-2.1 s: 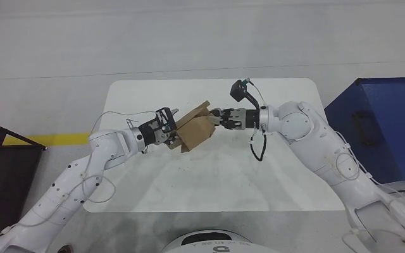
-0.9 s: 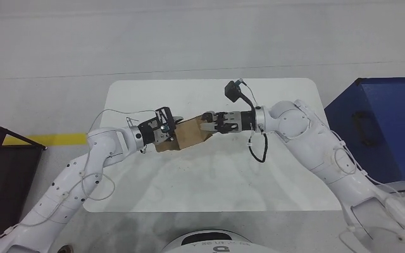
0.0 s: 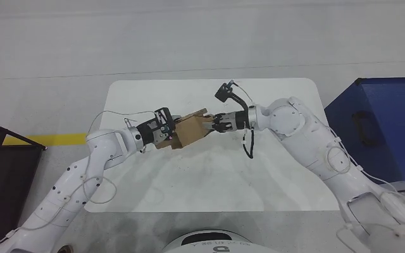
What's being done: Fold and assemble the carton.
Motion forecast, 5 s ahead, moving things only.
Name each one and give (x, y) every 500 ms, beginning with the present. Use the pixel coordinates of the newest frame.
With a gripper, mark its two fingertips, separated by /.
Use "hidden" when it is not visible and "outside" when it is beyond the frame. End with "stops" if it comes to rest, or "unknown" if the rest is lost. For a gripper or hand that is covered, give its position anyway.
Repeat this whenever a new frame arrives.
brown cardboard carton: (188, 130) (190, 122) (194, 122) (198, 114) (189, 125) (184, 133) (180, 136) (181, 142) (192, 147) (187, 145) (175, 139)
robot's left gripper: (182, 121)/(182, 122) (142, 96)/(163, 123) (130, 95)/(157, 120) (133, 88)/(160, 113) (138, 86)/(165, 113) (152, 84)/(170, 109) (167, 89)/(179, 121) (173, 95)/(185, 128) (180, 100)/(191, 135) (169, 91)/(181, 125) (142, 88)/(158, 121)
robot's right gripper: (201, 126)/(201, 125) (210, 128)/(210, 128) (208, 133)/(208, 133) (212, 113)/(212, 113) (200, 122)/(200, 122) (201, 124)/(201, 124) (196, 128)/(196, 128) (186, 132)/(186, 132) (181, 135)/(181, 135) (186, 130)/(185, 130) (183, 131)/(183, 130)

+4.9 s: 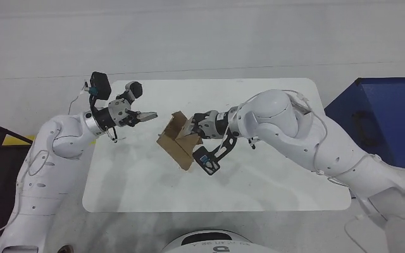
brown cardboard carton: (179, 140) (179, 144) (187, 144) (190, 143) (194, 136) (198, 125) (199, 125) (199, 123) (199, 122) (197, 127) (197, 133)
robot's left gripper: (142, 84)/(157, 118) (159, 100)/(172, 133) (152, 90)/(167, 123) (141, 92)/(159, 123) (148, 95)/(165, 127) (156, 90)/(174, 118) (173, 91)/(191, 121) (178, 94)/(196, 125) (168, 86)/(187, 116) (164, 90)/(175, 124) (182, 100)/(191, 134)
robot's right gripper: (184, 131)/(183, 130) (181, 133)/(181, 133) (190, 129)/(190, 128) (199, 137)/(199, 136) (202, 123)/(202, 123) (212, 124)/(212, 124) (211, 126)/(211, 125) (210, 124)/(210, 124) (210, 120)/(210, 120) (211, 123)/(211, 123) (206, 131)/(206, 131)

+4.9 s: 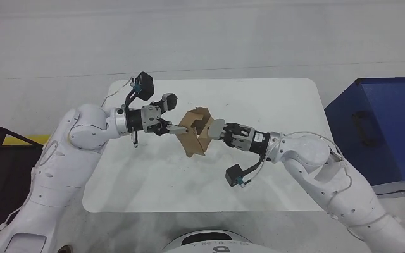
brown cardboard carton: (196, 132) (202, 140) (196, 132) (197, 140) (200, 142) (202, 140) (203, 135) (203, 127) (203, 118) (209, 109) (217, 101)
robot's left gripper: (178, 99)/(186, 133) (192, 107)/(200, 143) (181, 94)/(193, 128) (173, 82)/(190, 111) (199, 95)/(209, 129) (200, 100)/(210, 132) (182, 88)/(193, 120) (167, 108)/(175, 147) (182, 111)/(193, 150) (172, 102)/(191, 133) (165, 113)/(190, 149)
robot's right gripper: (207, 129)/(207, 129) (207, 132)/(207, 132) (210, 131)/(210, 131) (210, 138)/(210, 138) (212, 136)/(212, 136) (212, 135)/(212, 135) (216, 130)/(216, 130) (222, 114)/(222, 113) (217, 108)/(217, 108) (227, 100)/(228, 100) (235, 99)/(236, 98)

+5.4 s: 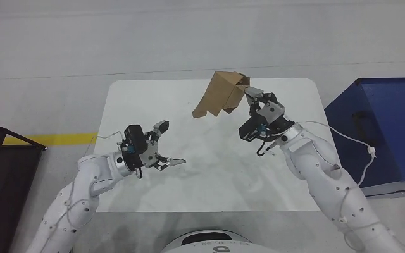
brown cardboard carton: (223, 94) (208, 94) (200, 98) (200, 96) (194, 92) (188, 89) (186, 91) (185, 96) (185, 102) (189, 111) (193, 116)
robot's left gripper: (169, 121)/(186, 163) (191, 117)/(210, 158) (195, 107)/(213, 136) (197, 111)/(212, 136) (191, 100)/(208, 124) (195, 103)/(195, 104) (190, 100)/(190, 100) (179, 104)/(179, 105) (188, 110)/(188, 111) (188, 106)/(188, 106) (194, 105)/(194, 105)
robot's right gripper: (244, 89)/(244, 88) (232, 89)/(232, 89) (222, 95)/(223, 95) (223, 94)/(224, 93) (215, 98)/(215, 97) (212, 98)/(212, 98) (205, 105)/(218, 88) (223, 100)/(249, 74) (239, 100)/(283, 66) (252, 96)/(301, 65) (255, 100)/(299, 68)

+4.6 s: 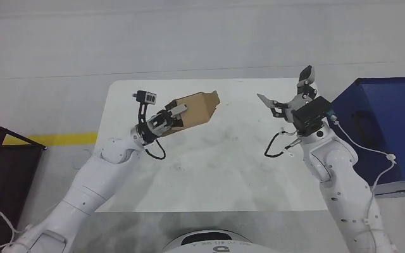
brown cardboard carton: (190, 113) (194, 116) (198, 119) (208, 117) (201, 119) (194, 120) stops
robot's left gripper: (188, 105)/(187, 104) (194, 104)/(193, 104) (194, 104)/(194, 104) (207, 101)/(206, 101) (206, 104)/(206, 104) (196, 109)/(196, 109) stops
robot's right gripper: (255, 97)/(303, 66) (255, 100)/(299, 68) (250, 104)/(291, 68) (252, 110)/(289, 73) (268, 108)/(283, 82) (263, 107)/(246, 105) (266, 100)/(235, 118) (265, 100)/(227, 115) (268, 94)/(225, 112) (247, 97)/(215, 114) (243, 98)/(220, 112)

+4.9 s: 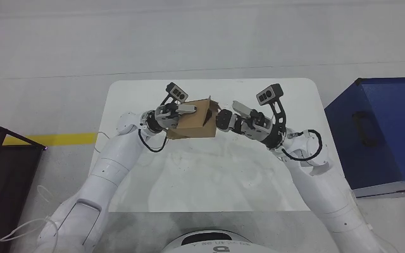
robot's left gripper: (197, 107)/(197, 107) (197, 108)/(196, 107) (198, 106)/(198, 105) (201, 108)/(201, 108) (205, 113)/(204, 112) (205, 114)/(205, 113) (206, 115)/(206, 115) (205, 116)/(205, 116) (203, 116)/(203, 116) (205, 115)/(205, 115) (206, 117)/(206, 117)
robot's right gripper: (237, 102)/(216, 117) (246, 89)/(224, 101) (237, 92)/(213, 107) (228, 98)/(210, 114) (227, 99)/(210, 114) (218, 106)/(207, 113) (209, 111)/(212, 113) (204, 115)/(209, 119) (221, 105)/(224, 109) (235, 85)/(233, 94) (216, 101)/(213, 110)

